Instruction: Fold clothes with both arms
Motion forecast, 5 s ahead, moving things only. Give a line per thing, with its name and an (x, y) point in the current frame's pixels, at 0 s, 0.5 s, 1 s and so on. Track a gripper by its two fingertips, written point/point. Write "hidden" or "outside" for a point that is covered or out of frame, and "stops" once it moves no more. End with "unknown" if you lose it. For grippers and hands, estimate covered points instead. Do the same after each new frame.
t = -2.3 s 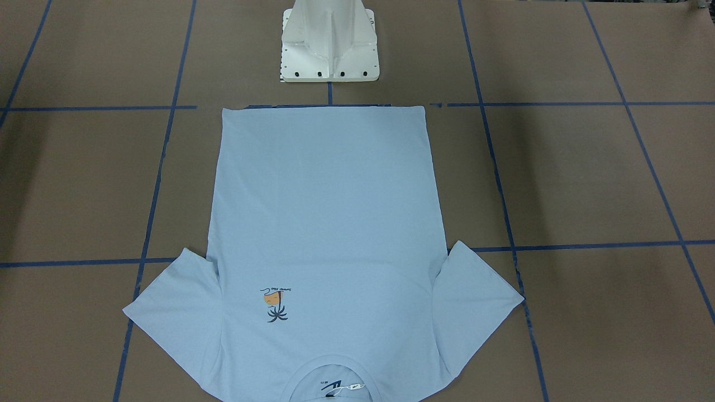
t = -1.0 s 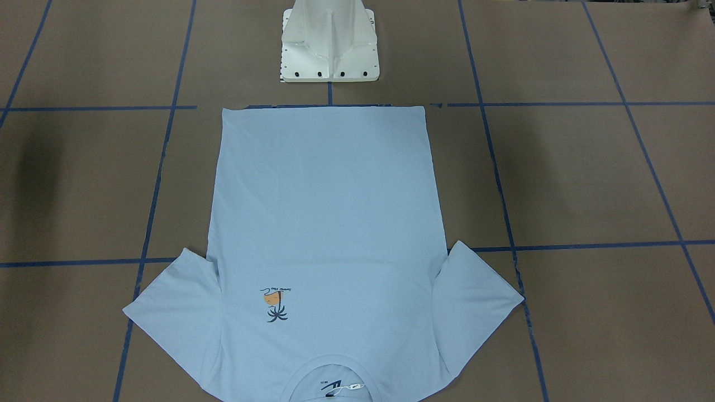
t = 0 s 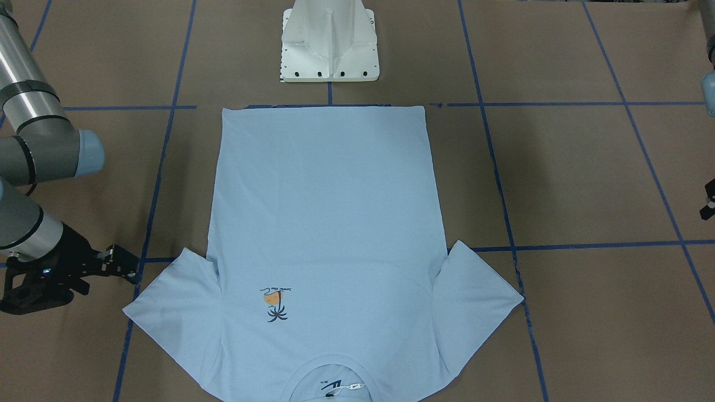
robot's right gripper: (134, 281)/(88, 291) (150, 278)/(105, 288) (152, 287)/(106, 296) (156, 302)/(112, 309) (151, 303)/(111, 309) (144, 306)/(119, 309) (132, 308)/(132, 308) (146, 312)/(146, 312) (206, 304)/(206, 304) (259, 335)/(258, 335) (271, 345)/(265, 346)

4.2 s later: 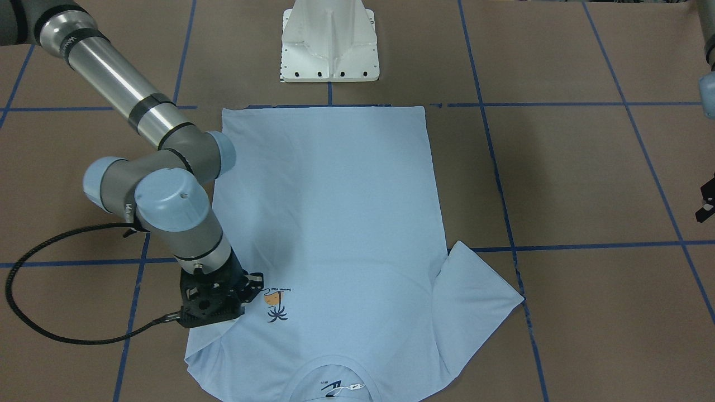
robot's left gripper: outside/(700, 221) outside/(701, 223) outside/(700, 227) (691, 261)/(641, 248) (575, 267)/(533, 265) (545, 292)/(507, 295) (531, 295)/(496, 300) (531, 298)/(498, 303) (527, 298)/(499, 302) (510, 301)/(507, 301) (483, 294)/(482, 295)
robot's right gripper: (241, 312)/(240, 312) (264, 343)/(263, 343) (281, 344)/(256, 347) (273, 330)/(225, 335) (211, 271)/(160, 270) (179, 248)/(128, 246) (168, 238)/(119, 238) stops

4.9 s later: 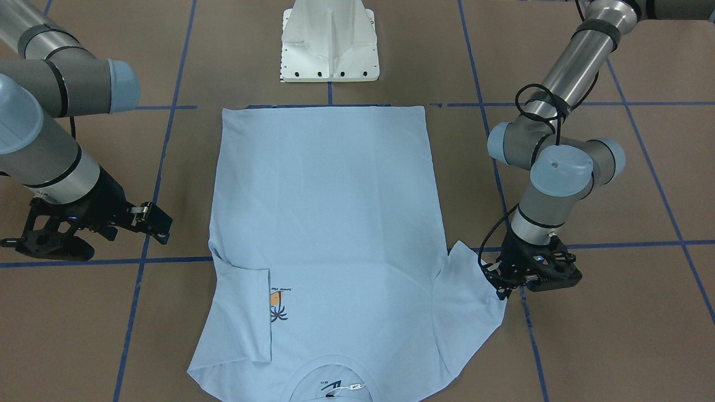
robot's left gripper: (491, 296)/(490, 296) (409, 303)/(409, 303) (387, 318)/(386, 318) (390, 319)/(375, 322) (400, 292)/(359, 296) (449, 232)/(408, 226) (467, 198)/(426, 189) stops
robot's right gripper: (165, 240)/(117, 237) (161, 241)/(113, 237) (159, 242)/(112, 238) (160, 242)/(112, 239) (167, 225)/(120, 222) (204, 162)/(163, 159) (244, 121)/(208, 120) (245, 118)/(211, 117) (244, 118)/(213, 117) (240, 119)/(218, 118) (236, 118)/(224, 118)

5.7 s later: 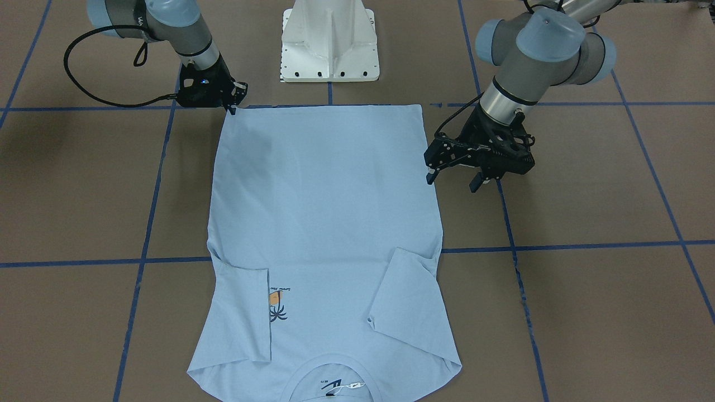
light blue T-shirt: (325, 262) (325, 262) (325, 262) (325, 262) (325, 262) (325, 262) (325, 260) (324, 259) (324, 249) (322, 223) (321, 197)
robot's left gripper: (468, 190)/(428, 182) (441, 145)/(409, 147) (432, 118)/(403, 126) (432, 111)/(404, 120) (430, 109)/(404, 117) (428, 111)/(407, 118) (422, 114)/(411, 117) (416, 114)/(415, 114) (412, 90)/(412, 90) (405, 44)/(404, 44) (414, 52)/(413, 52)
robot's right gripper: (234, 113)/(233, 113) (237, 108)/(236, 108) (237, 109)/(236, 109) (238, 110)/(236, 110) (237, 111)/(236, 111) (236, 111)/(236, 111) (235, 111)/(234, 111) (233, 110)/(232, 110) (229, 87)/(227, 87) (212, 42)/(211, 42) (212, 69)/(211, 70)

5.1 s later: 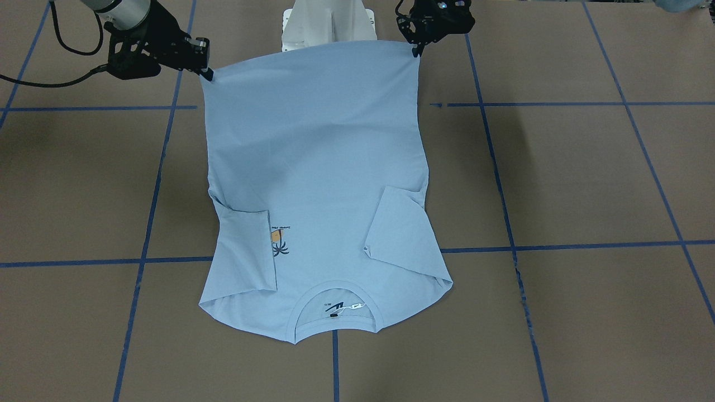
light blue T-shirt: (321, 194) (323, 213) (325, 233) (326, 247) (325, 249) (324, 251) stops
robot's left gripper: (416, 57)/(415, 57) (430, 116)/(429, 116) (452, 170)/(451, 170) (457, 212)/(457, 213) (451, 243)/(450, 243) (451, 272)/(451, 272) (455, 287)/(455, 287) (453, 291)/(452, 291) (448, 290)/(447, 291) (458, 286)/(434, 292) (464, 278)/(424, 287)
robot's right gripper: (212, 77)/(211, 77) (195, 132)/(194, 132) (198, 190)/(197, 190) (192, 251)/(191, 251) (196, 278)/(195, 278) (197, 287)/(196, 286) (200, 292)/(199, 292) (203, 292)/(202, 291) (207, 289)/(205, 289) (223, 287)/(195, 280) (235, 227)/(198, 224)

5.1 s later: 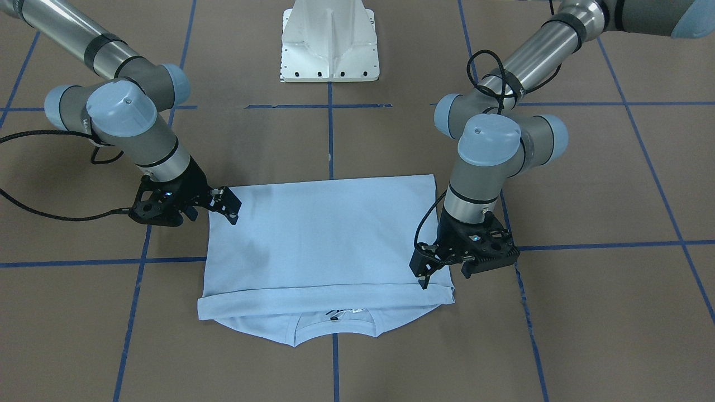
light blue T-shirt: (325, 257) (325, 257) (325, 256) (315, 243) (283, 195) (260, 161) stops
robot's left gripper: (463, 277)/(423, 286) (462, 275)/(422, 284) (462, 276)/(422, 284) (462, 276)/(422, 284) (462, 275)/(421, 284) (463, 274)/(423, 282) (440, 254)/(401, 260) (409, 197)/(377, 204) (392, 147)/(366, 159) stops
robot's right gripper: (235, 223)/(198, 219) (232, 207)/(197, 204) (226, 205)/(214, 204) (213, 182)/(212, 182) (205, 116)/(204, 116) (212, 68)/(208, 68) (222, 76)/(198, 77) (225, 101)/(192, 102) (221, 110)/(188, 112) stops

